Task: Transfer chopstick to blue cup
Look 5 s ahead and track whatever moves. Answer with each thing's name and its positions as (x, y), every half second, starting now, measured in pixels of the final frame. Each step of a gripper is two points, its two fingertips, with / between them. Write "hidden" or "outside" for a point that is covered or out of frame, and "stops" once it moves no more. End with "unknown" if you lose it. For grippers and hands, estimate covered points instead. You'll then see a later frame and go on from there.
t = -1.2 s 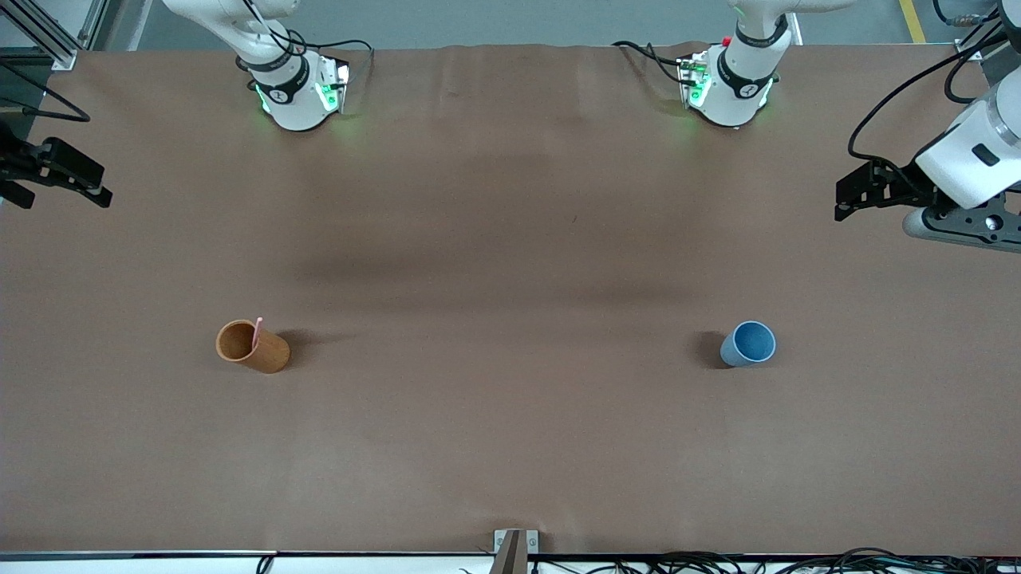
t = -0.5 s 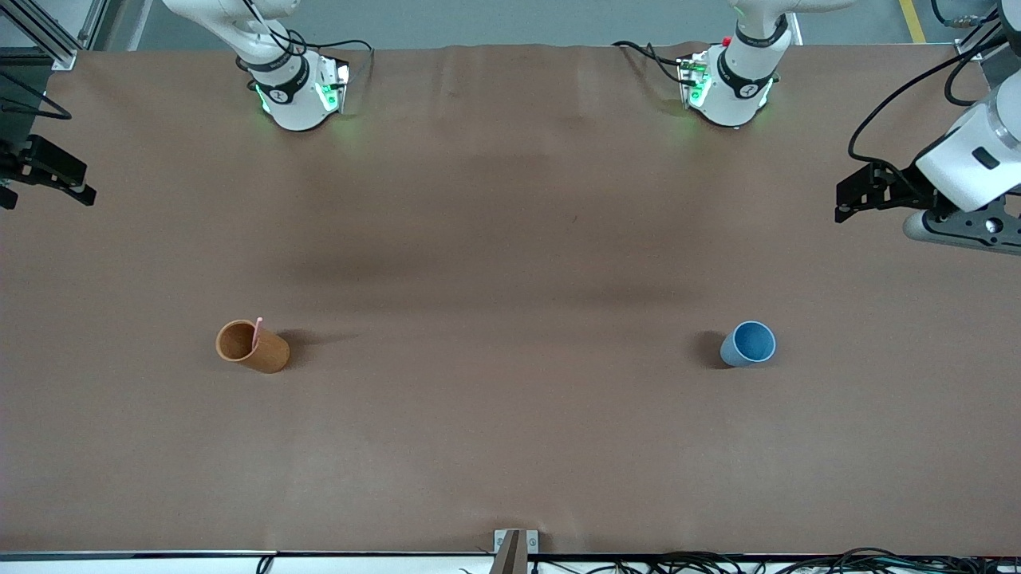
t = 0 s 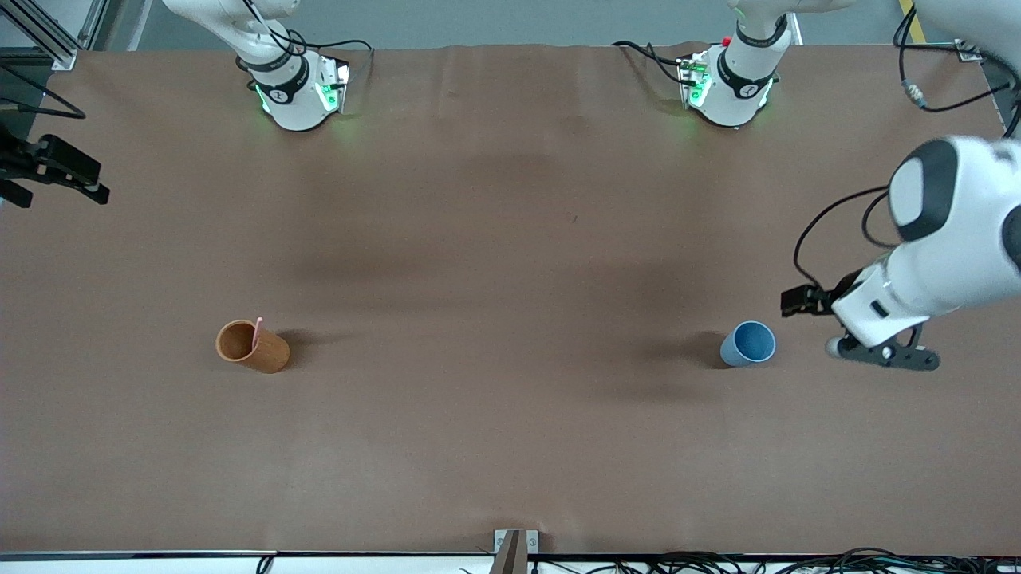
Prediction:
blue cup: (748, 344) (748, 344) (746, 344) (733, 345) (683, 338) (614, 326) (546, 314) (522, 309) stops
pink chopstick: (255, 338) (255, 338) (255, 338) (255, 338) (255, 338) (255, 338) (255, 338) (253, 338) (241, 326) (245, 305) (333, 275)
robot's left gripper: (786, 312)/(840, 321) (750, 336)/(796, 343) (752, 344)/(774, 347) (761, 350)/(763, 350) (656, 327)/(658, 326) (540, 288)/(542, 287) (538, 301)/(540, 300) (534, 304)/(537, 303) (533, 312)/(560, 302) (618, 291)/(672, 282) (777, 231)/(842, 236)
robot's right gripper: (34, 201)/(106, 198) (156, 245)/(211, 254) (218, 289)/(258, 297) (246, 307)/(272, 309) (252, 313)/(271, 315) (251, 321)/(266, 321) (248, 323)/(260, 323) (244, 326)/(250, 326) (225, 317)/(231, 317) (186, 284)/(192, 285) (301, 241)/(307, 241)

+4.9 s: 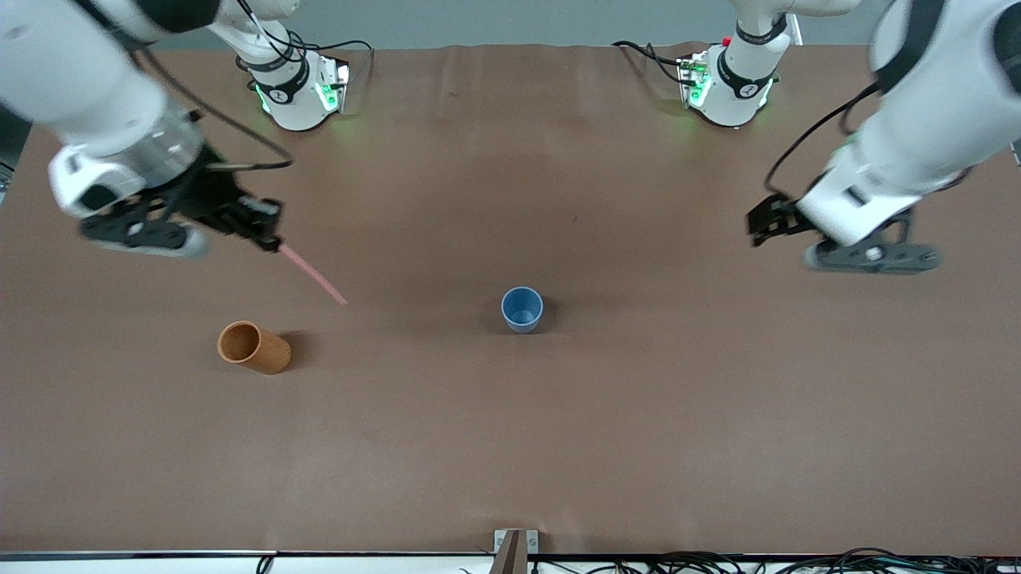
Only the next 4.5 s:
pink chopstick: (313, 274) (460, 279) (495, 282) (507, 284) (517, 296) (512, 298) (508, 293) stops
robot's left gripper: (757, 241)/(821, 244) (828, 199)/(897, 204) (846, 199)/(915, 205) (848, 202)/(917, 208) (852, 204)/(920, 209) (851, 219)/(920, 224) stops
robot's right gripper: (275, 246)/(281, 246) (430, 248)/(435, 249) (478, 251)/(483, 252) (493, 259)/(498, 259) (503, 274)/(514, 275) (459, 287)/(507, 293) (338, 286)/(397, 296) (105, 245)/(176, 254) (13, 181)/(84, 189) (15, 182)/(84, 188)

